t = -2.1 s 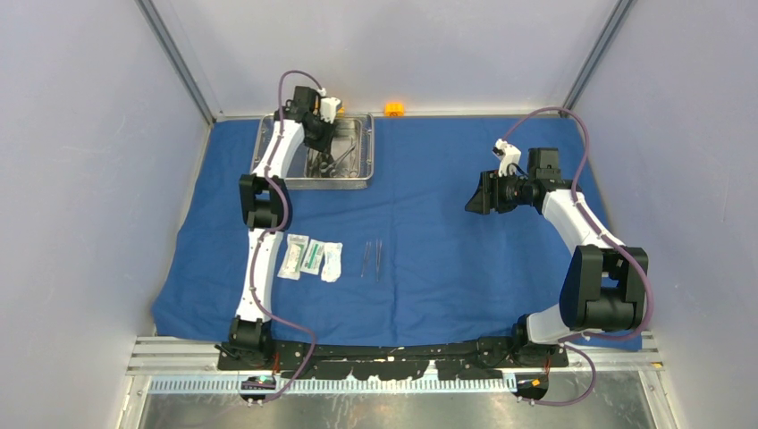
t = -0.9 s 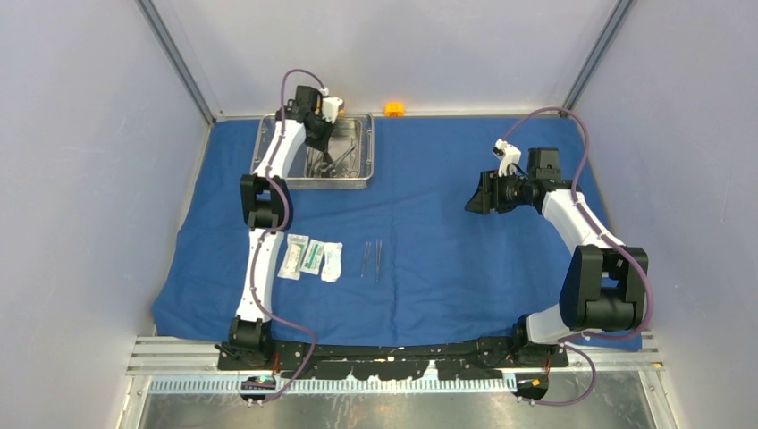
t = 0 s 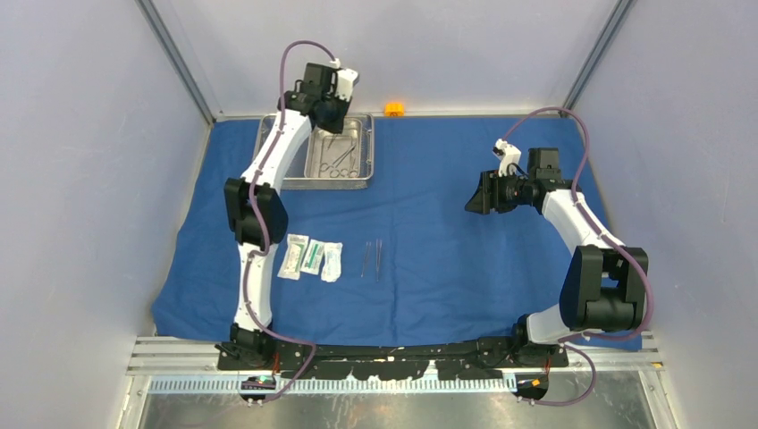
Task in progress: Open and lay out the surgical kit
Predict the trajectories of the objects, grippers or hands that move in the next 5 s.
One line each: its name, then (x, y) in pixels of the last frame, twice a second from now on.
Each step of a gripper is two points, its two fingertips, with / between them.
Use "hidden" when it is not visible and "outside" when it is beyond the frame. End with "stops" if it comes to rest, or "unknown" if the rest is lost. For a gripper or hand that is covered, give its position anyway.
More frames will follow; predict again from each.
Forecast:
thin metal tweezers: (329, 141) (375, 196) (381, 225) (387, 253) (388, 260) stops
robot's left gripper: (343, 129)/(344, 129) (388, 189)/(388, 189) (399, 234)/(399, 234) (393, 252)/(394, 252) (391, 255)/(392, 255) (391, 255)/(392, 255) (391, 255)/(392, 255) (393, 253)/(394, 253) (392, 254)/(394, 254) (390, 252)/(398, 253) (391, 226)/(418, 232)
robot's right gripper: (467, 207)/(481, 204) (468, 204)/(482, 201) (481, 192)/(498, 189) stops

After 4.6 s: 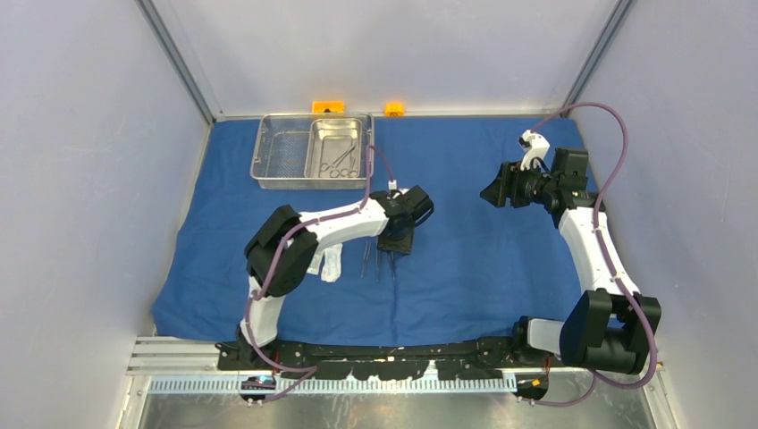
robot's left gripper: (389, 250)/(402, 252) (387, 211)/(416, 219) (336, 169)/(362, 175) (330, 173)/(356, 179) (317, 162)/(343, 166) (319, 161)/(345, 165) (319, 160)/(345, 165) (320, 161)/(346, 165) (320, 161)/(347, 165) (320, 161)/(346, 166) (318, 153)/(347, 157)
robot's right gripper: (482, 194)/(498, 191) (482, 194)/(498, 191) (481, 195)/(497, 192) (420, 230)/(430, 221) (385, 252)/(395, 240) (382, 248)/(392, 237) (385, 251)/(395, 240) (385, 250)/(395, 240) (387, 249)/(397, 239) (382, 251)/(395, 238) (387, 230)/(402, 219)

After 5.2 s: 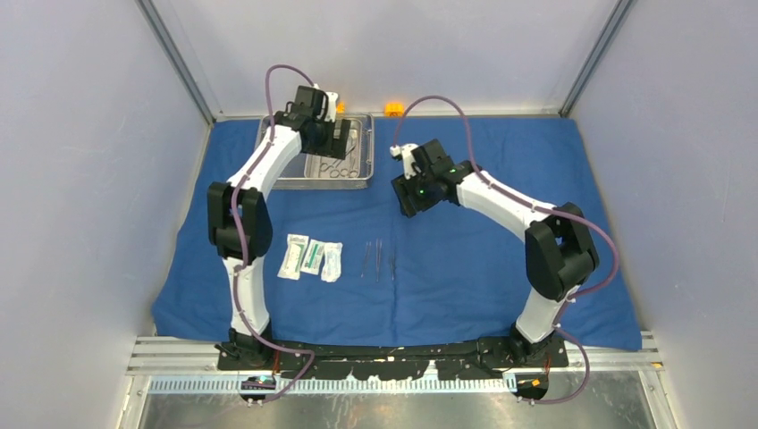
robot's left gripper: (315, 152)/(344, 157) (322, 151)/(339, 154) (329, 159)/(345, 161) (332, 158)/(344, 162) (337, 162)/(341, 164) (332, 161)/(336, 161) (337, 157)/(338, 157) (334, 141)/(346, 144) (335, 146)/(343, 148) (338, 154)/(341, 154) (335, 154)/(337, 154)
robot's right gripper: (402, 213)/(418, 204) (417, 204)/(433, 197) (428, 200)/(443, 195) (428, 201)/(442, 197) (428, 201)/(442, 197) (428, 203)/(442, 199) (428, 205)/(442, 202) stops

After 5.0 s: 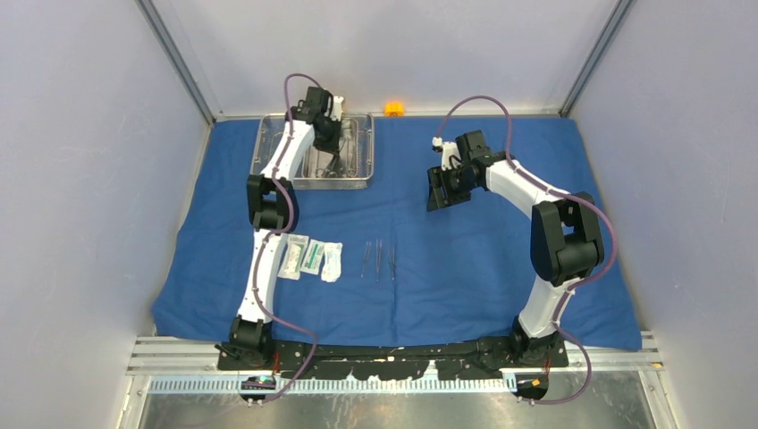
robot's left gripper: (335, 154)/(337, 154) (335, 148)/(336, 148) (333, 142)/(343, 144) (337, 147)/(342, 148) (338, 151)/(339, 151) (338, 140)/(339, 140) (344, 145)/(351, 146) (350, 157)/(361, 160) (346, 159)/(350, 161) (341, 159)/(345, 161) (343, 157)/(344, 157)

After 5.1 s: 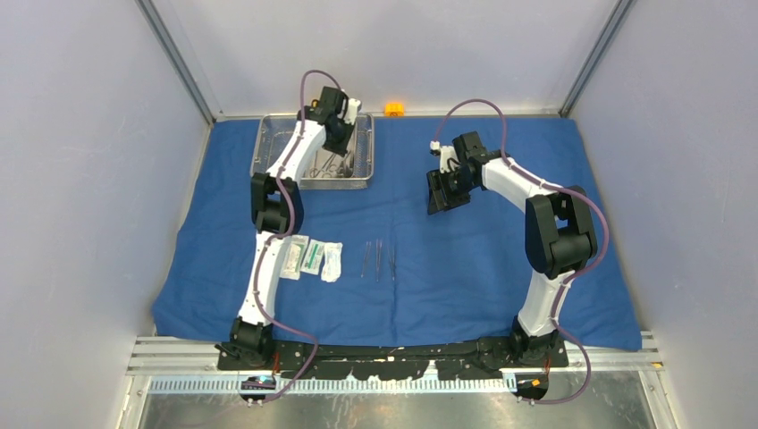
steel surgical scissors: (347, 164) (347, 164) (346, 163) (342, 162) (338, 161) (333, 159) (328, 158) stops
robot's left gripper: (343, 155)/(344, 155) (342, 149)/(348, 151) (342, 149)/(350, 152) (343, 149)/(345, 150) (338, 149)/(340, 150) (338, 142)/(340, 143) (336, 137)/(337, 138) (321, 152)/(333, 155) (309, 151)/(323, 151) (313, 145)/(329, 143) (313, 148)/(327, 145)

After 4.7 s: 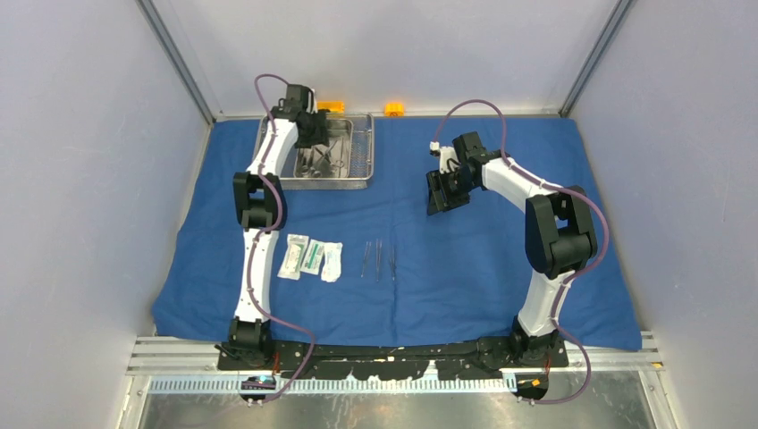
steel surgical scissors: (324, 159) (324, 160) (322, 160) (319, 161) (318, 156) (326, 157) (348, 184) (388, 226) (407, 227) (408, 217) (402, 223)
robot's left gripper: (312, 147)/(328, 144) (315, 147)/(325, 145) (315, 144)/(319, 143) (316, 142)/(317, 142) (315, 137)/(316, 137) (317, 119)/(317, 119) (353, 151)/(353, 151) (399, 196)/(400, 196) (416, 198)/(417, 198) (414, 189)/(414, 189) (404, 199)/(405, 199)
robot's right gripper: (429, 213)/(442, 210) (429, 213)/(442, 210) (430, 213)/(443, 210) (430, 213)/(443, 210) (430, 213)/(443, 210) (430, 211)/(443, 208) (430, 203)/(442, 199) (444, 184)/(454, 183) (434, 205)/(439, 208) (418, 208)/(427, 210) (408, 209)/(418, 212)

